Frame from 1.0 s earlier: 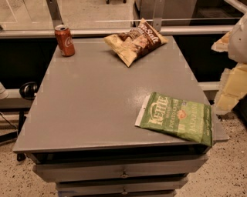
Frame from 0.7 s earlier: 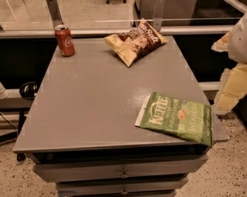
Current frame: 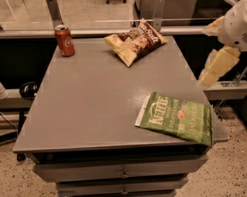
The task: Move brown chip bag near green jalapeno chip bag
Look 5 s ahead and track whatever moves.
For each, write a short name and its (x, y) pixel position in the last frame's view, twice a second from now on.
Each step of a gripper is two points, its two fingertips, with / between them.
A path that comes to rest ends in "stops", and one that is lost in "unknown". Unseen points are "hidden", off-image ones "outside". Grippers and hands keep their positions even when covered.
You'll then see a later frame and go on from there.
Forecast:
brown chip bag: (135, 42) (135, 42) (135, 42) (135, 42) (135, 42) (134, 41) (132, 40) (139, 42) (148, 48) (153, 60) (155, 67)
robot gripper: (200, 86)/(203, 31) (180, 67)/(189, 24) (160, 56)/(173, 23) (145, 50)/(161, 24) (139, 49)/(154, 27) (133, 48)/(148, 30) (133, 44)/(142, 32) (144, 39)/(147, 31) (155, 42)/(156, 33) (160, 54)/(160, 44) (162, 62)/(162, 52)

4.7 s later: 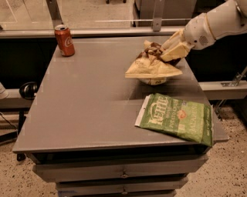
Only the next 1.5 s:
brown chip bag: (155, 64) (155, 69) (154, 71) (155, 72)
robot gripper: (162, 58)/(162, 47) (161, 65)/(163, 55) (162, 67)/(163, 58) (173, 76)/(172, 44)

